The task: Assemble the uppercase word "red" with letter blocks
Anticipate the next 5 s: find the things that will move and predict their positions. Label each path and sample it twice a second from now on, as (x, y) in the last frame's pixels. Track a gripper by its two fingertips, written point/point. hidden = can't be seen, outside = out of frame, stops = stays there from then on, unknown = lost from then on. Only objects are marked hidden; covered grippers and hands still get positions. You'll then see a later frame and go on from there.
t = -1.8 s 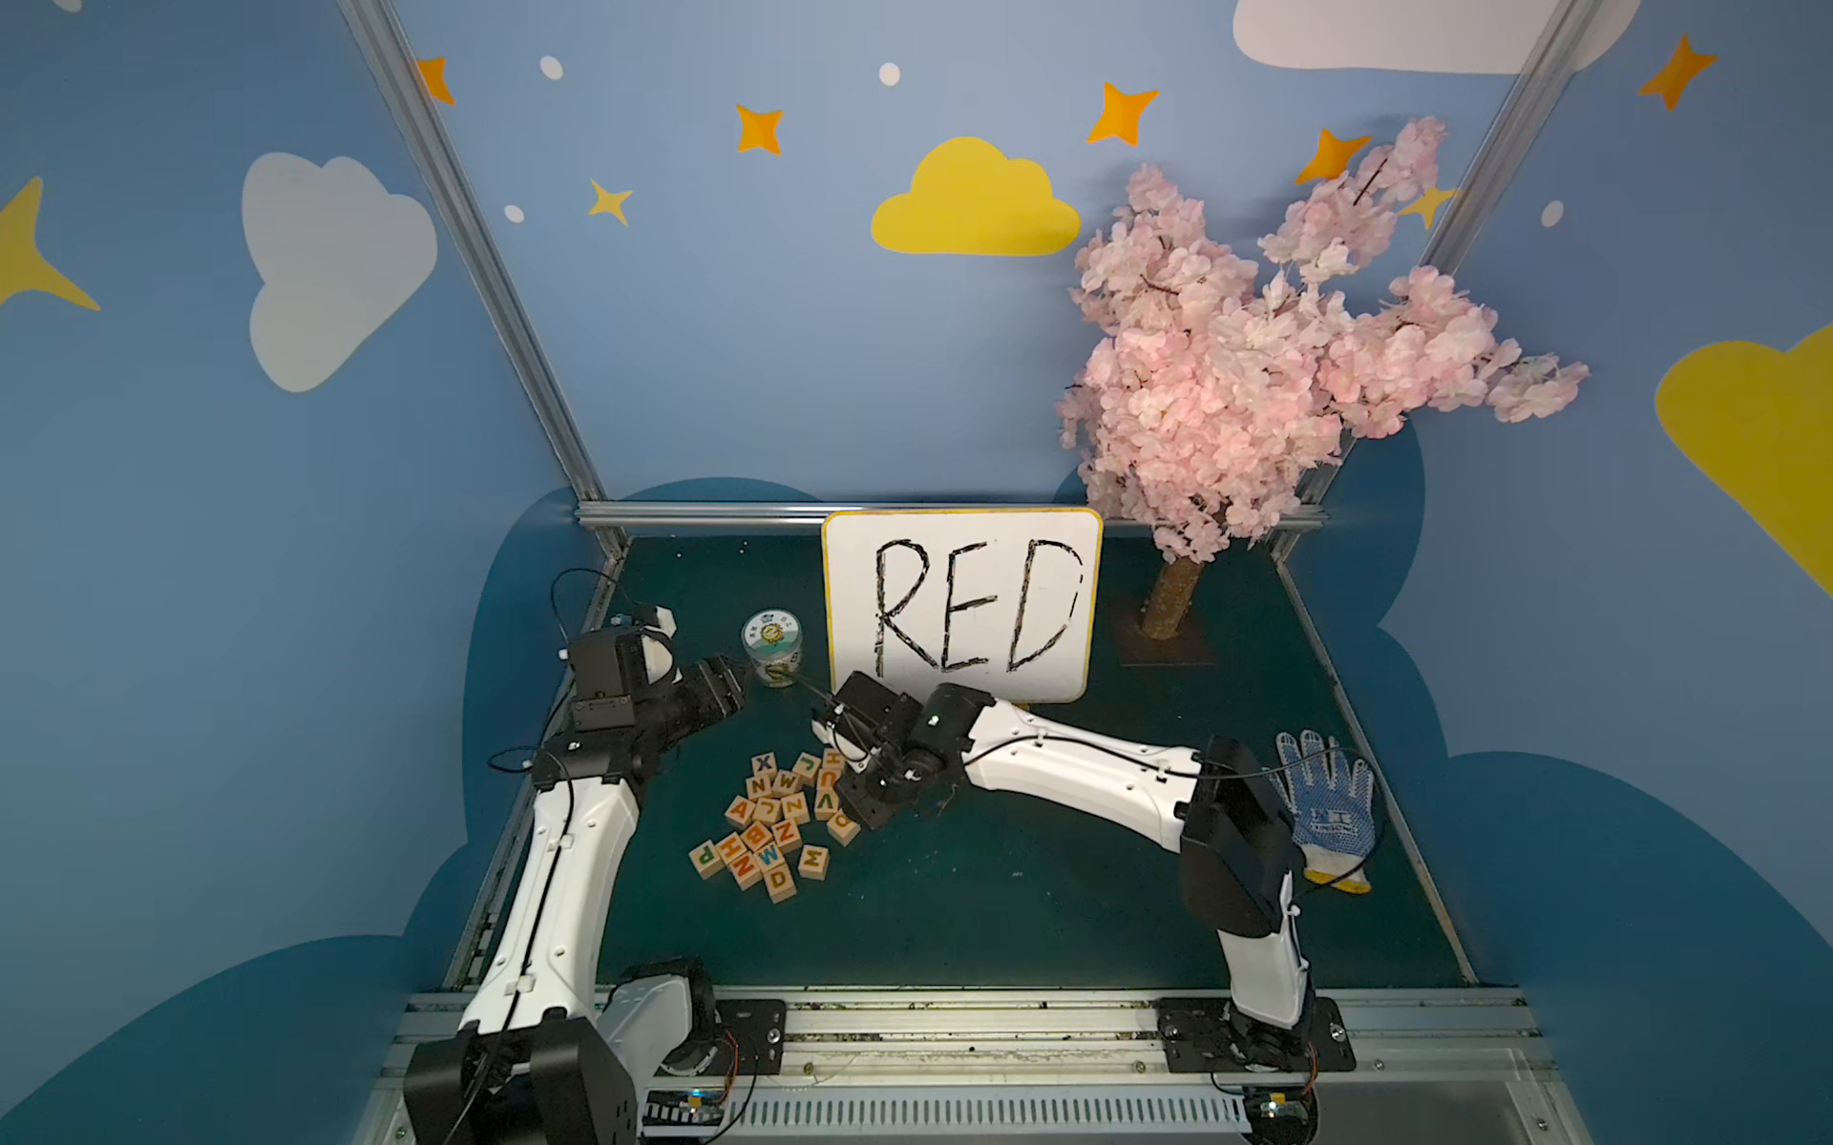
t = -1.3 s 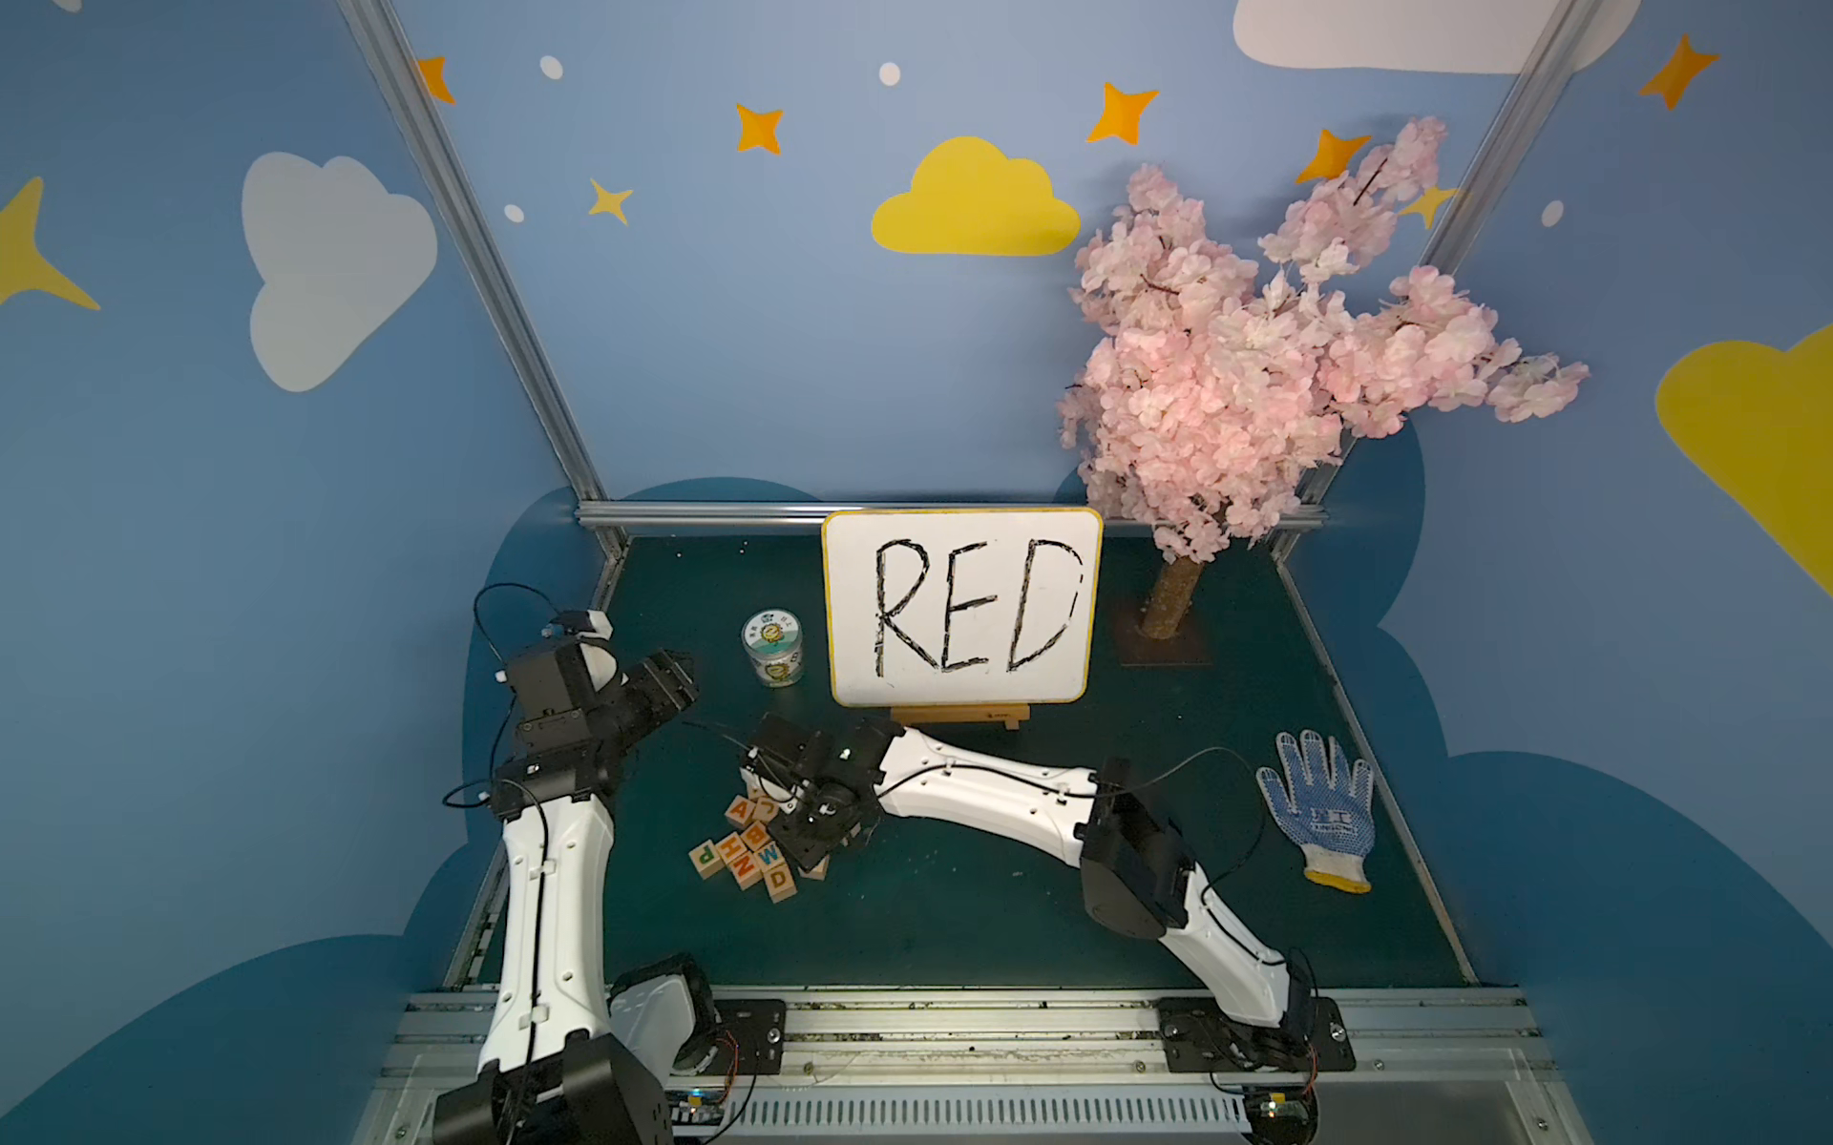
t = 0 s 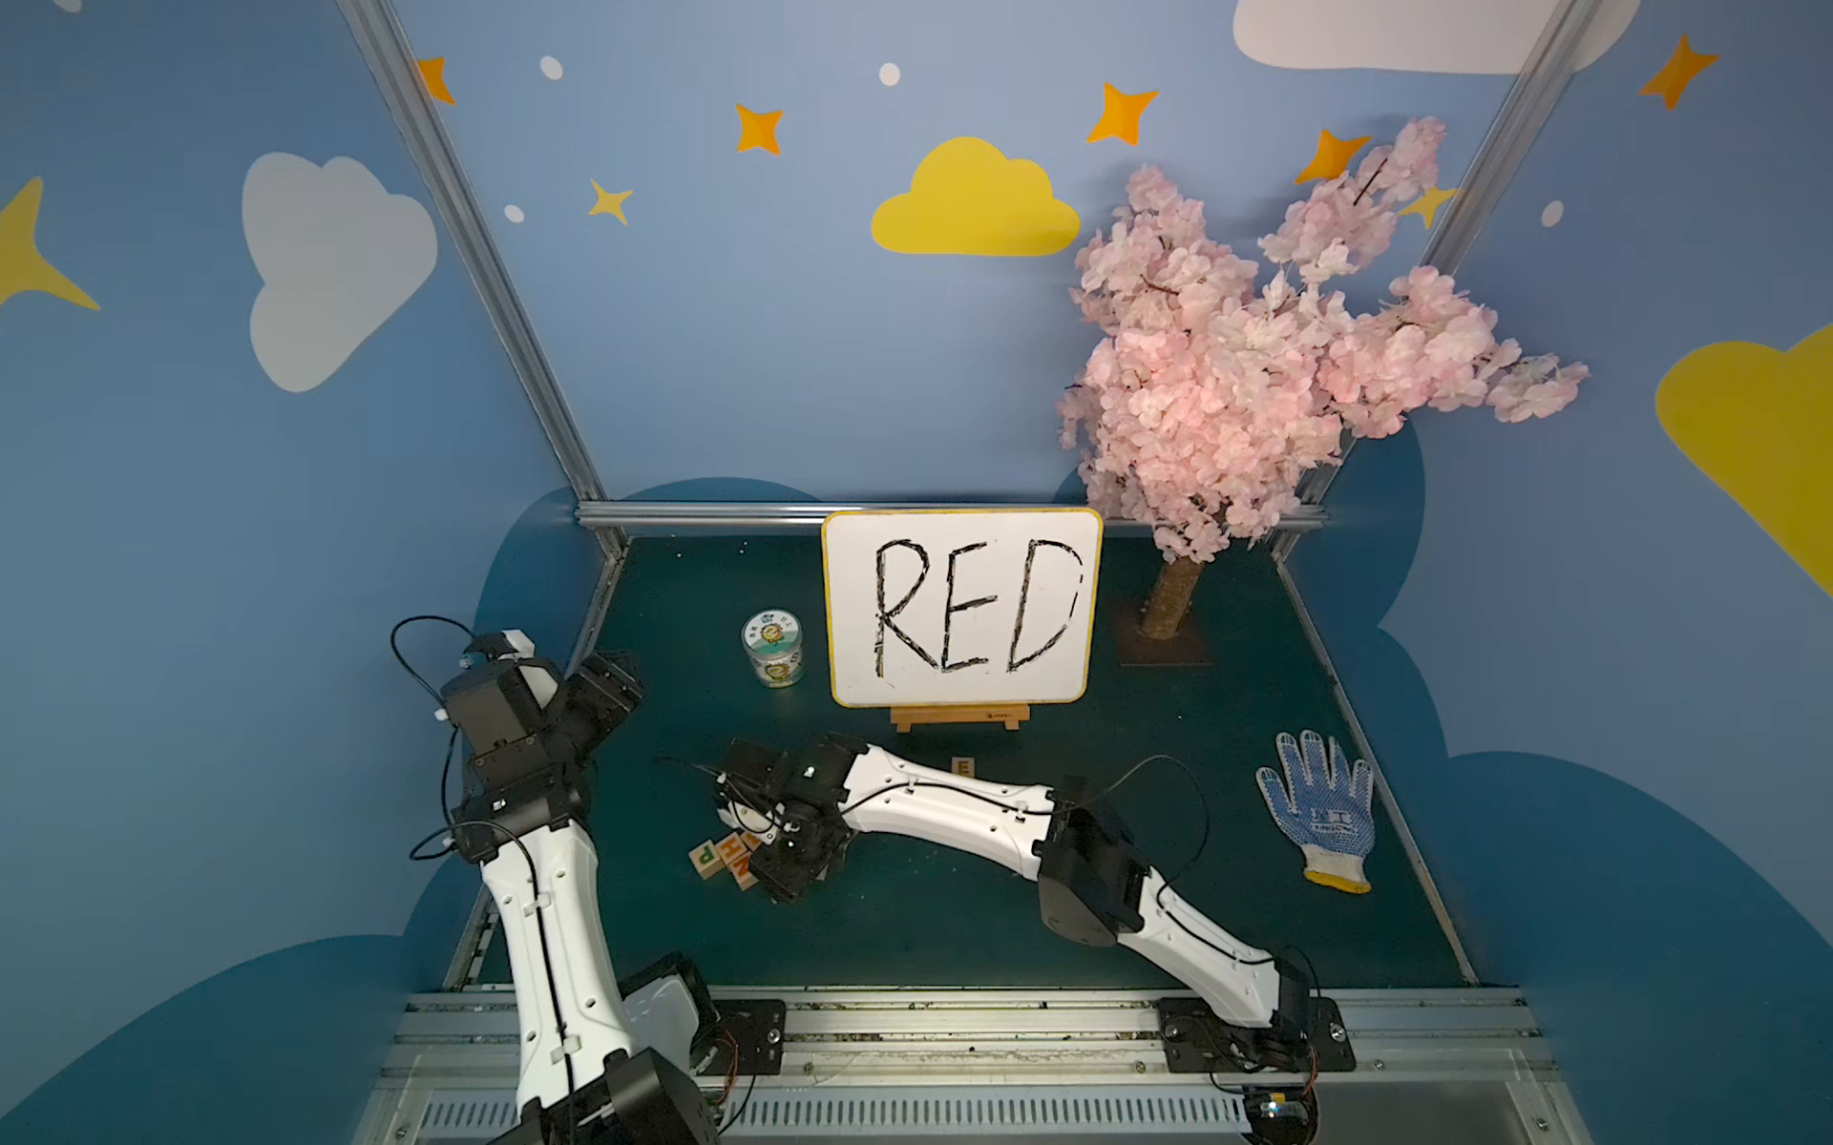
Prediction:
wooden letter D block: (779, 882) hidden hidden hidden hidden hidden hidden (899, 804) (979, 785) (1017, 773) (1015, 775)
left gripper: (636, 693)/(604, 661) (632, 689)/(598, 657) (629, 686)/(595, 656) (628, 684)/(593, 656) (627, 684)/(593, 656) (627, 684)/(593, 656) (660, 684)/(633, 653) (693, 684)/(673, 650) (782, 686)/(777, 648) (859, 678)/(865, 641) (864, 685)/(871, 649)
right gripper: (759, 876)/(788, 896) (757, 878)/(786, 900) (755, 881)/(784, 902) (754, 884)/(782, 902) (756, 883)/(784, 900) (759, 882)/(788, 899) (822, 834)/(851, 852) (885, 787)/(914, 804) (963, 773)/(993, 781) (1002, 764)/(1031, 767) (1001, 767)/(1031, 770)

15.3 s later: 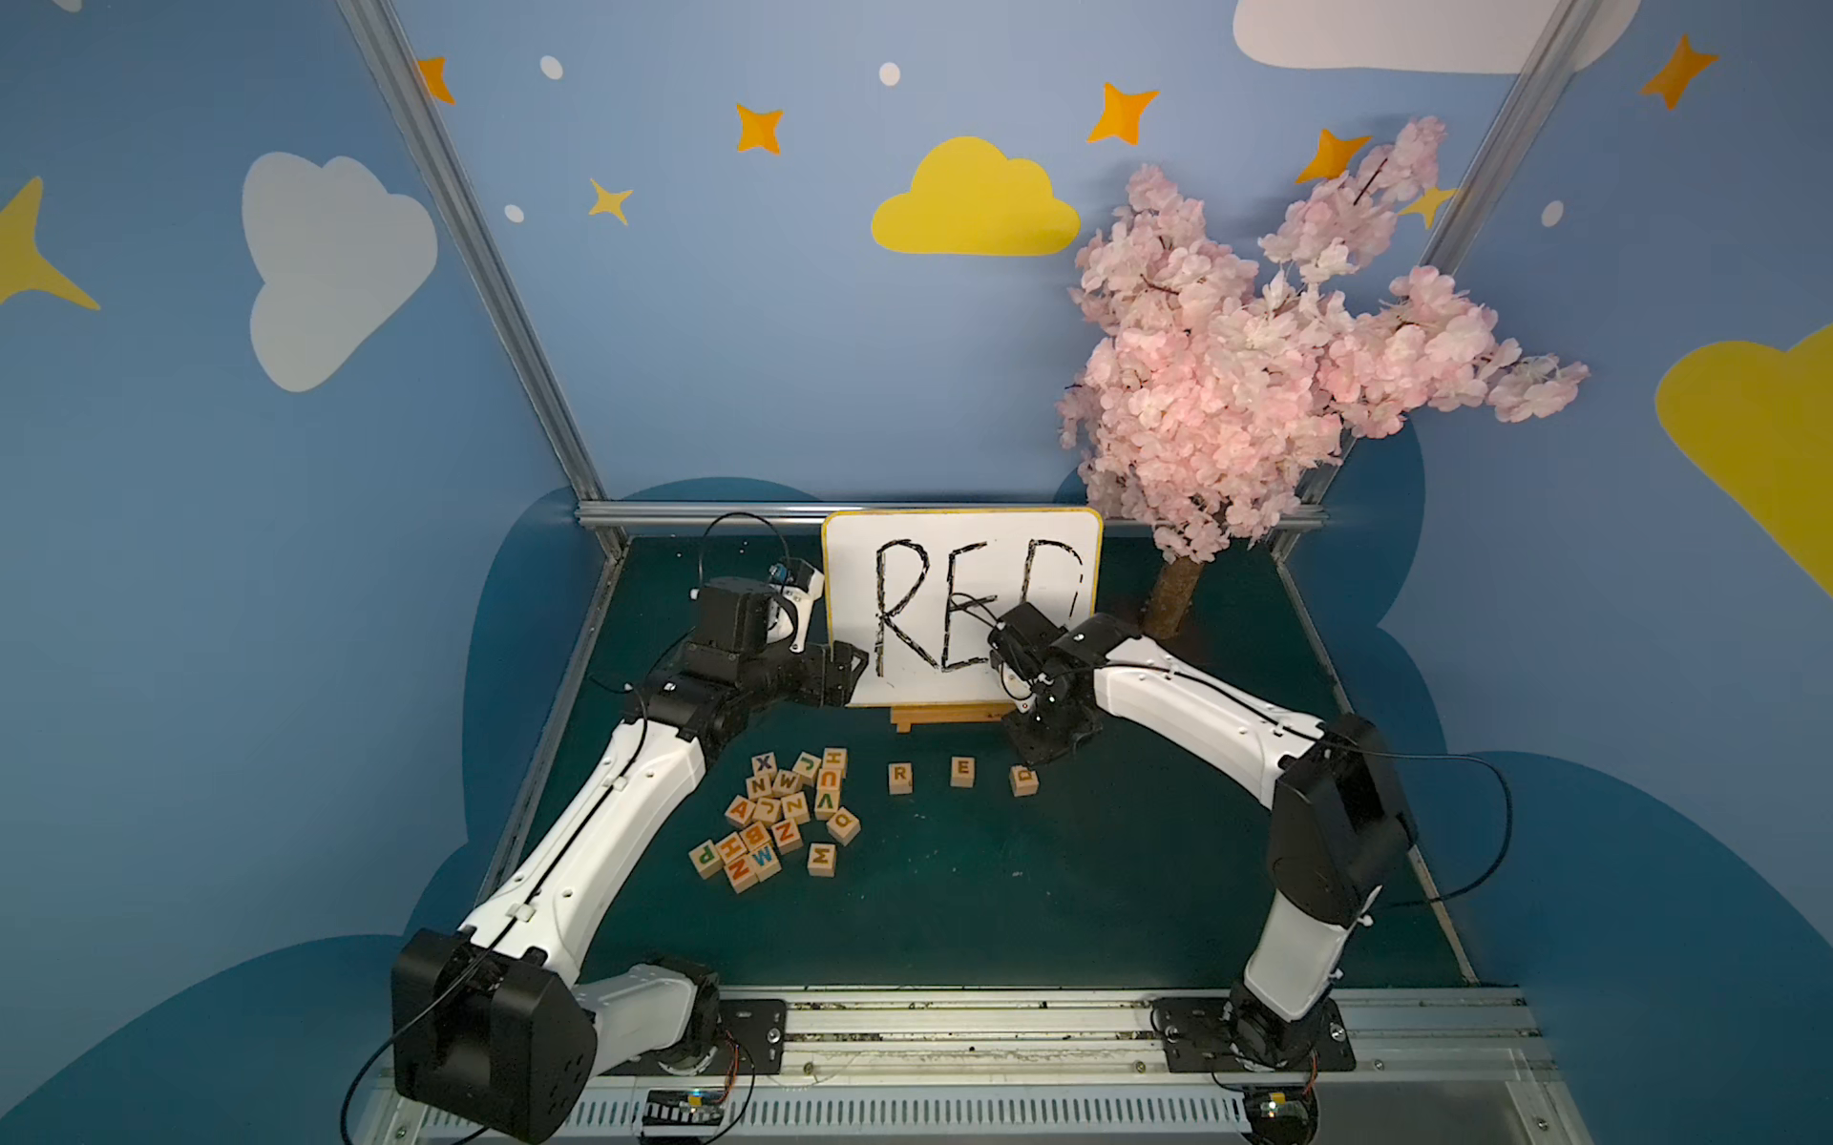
right gripper: (1017, 753)/(1045, 761) (1022, 773)/(1057, 793) (1014, 779)/(1045, 796) (1008, 781)/(1042, 796) (1006, 784)/(1040, 798) (1005, 782)/(1040, 796) (1005, 772)/(1037, 789) stops

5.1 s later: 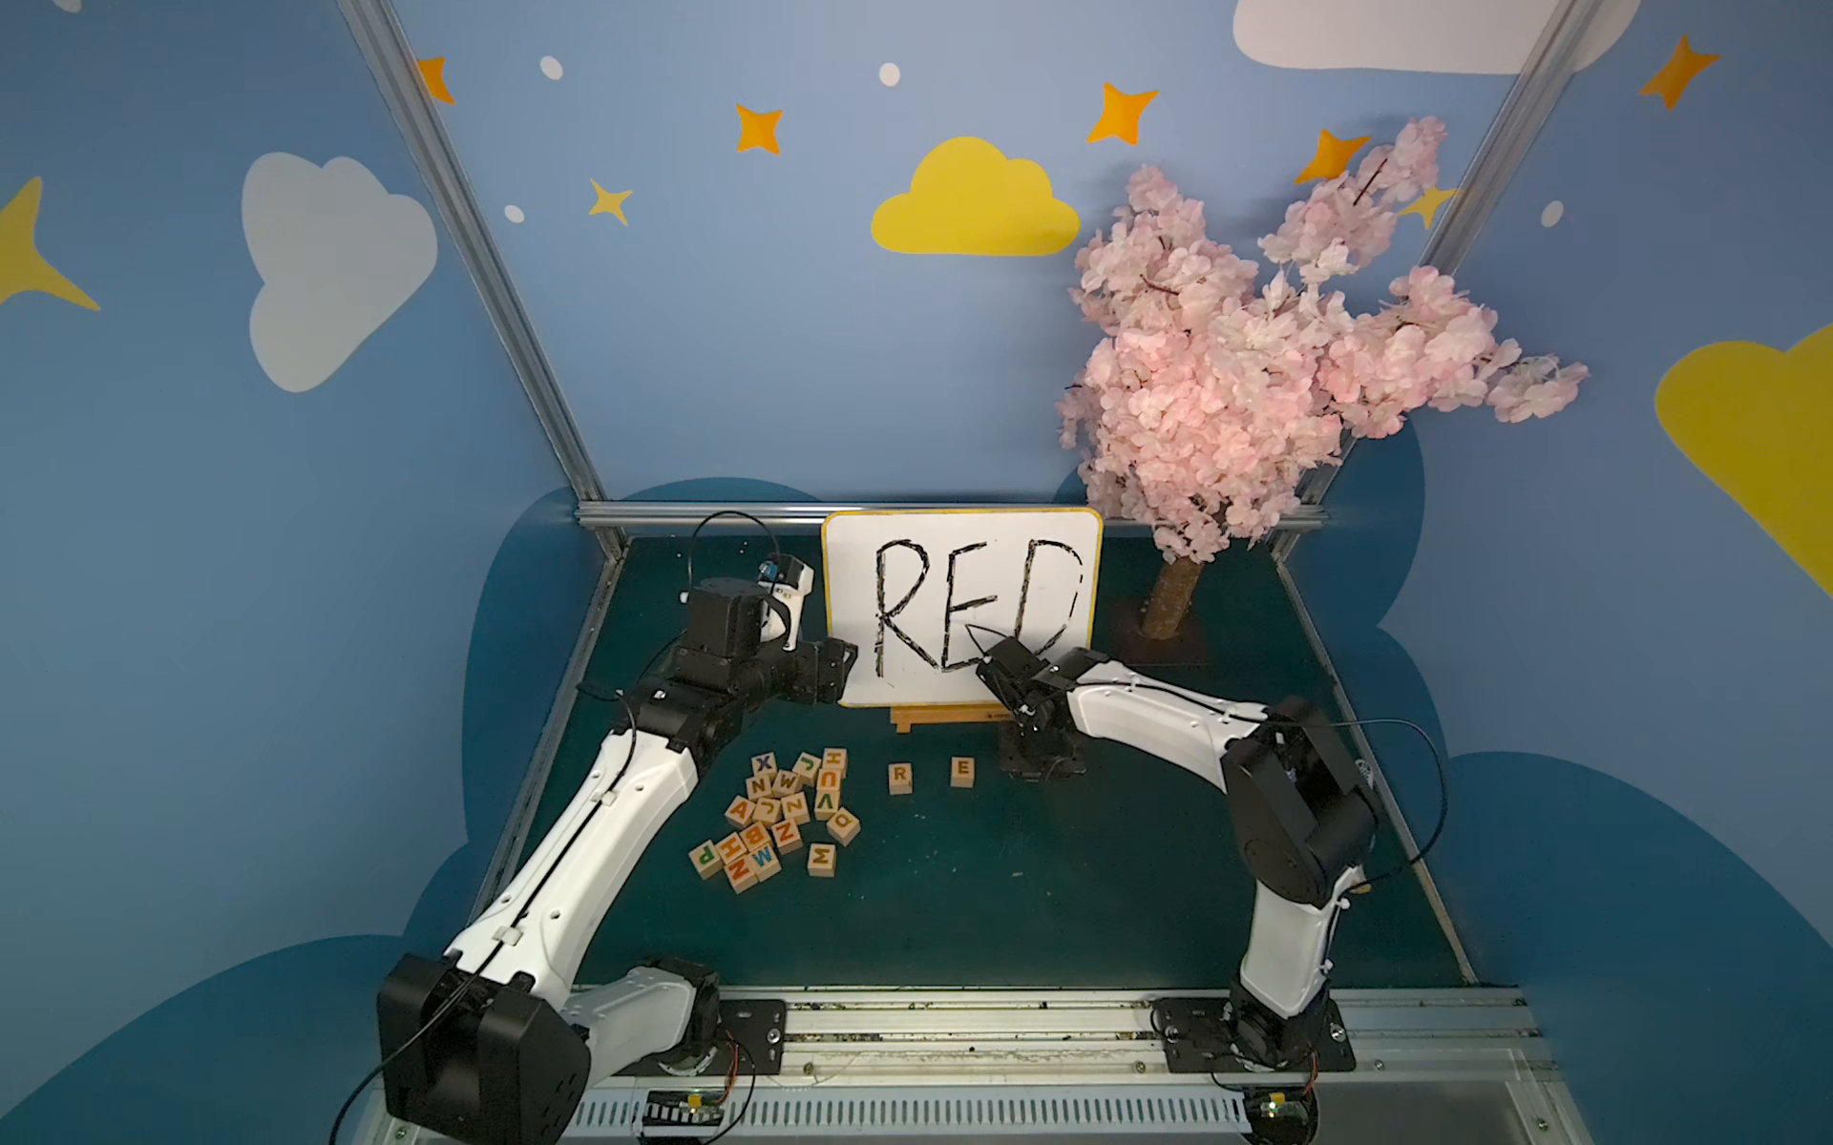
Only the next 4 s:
left gripper: (845, 687)/(853, 650) (845, 687)/(853, 650) (845, 687)/(853, 650) (796, 678)/(796, 635) (766, 775)/(768, 741) (755, 748)/(755, 717) (769, 736)/(771, 707) stops
right gripper: (1005, 770)/(1040, 776) (1002, 776)/(1040, 779) (997, 767)/(1042, 776) (1068, 713)/(1068, 670) (1169, 771)/(1175, 737) (1185, 759)/(1191, 723) (1163, 741)/(1165, 712) stops

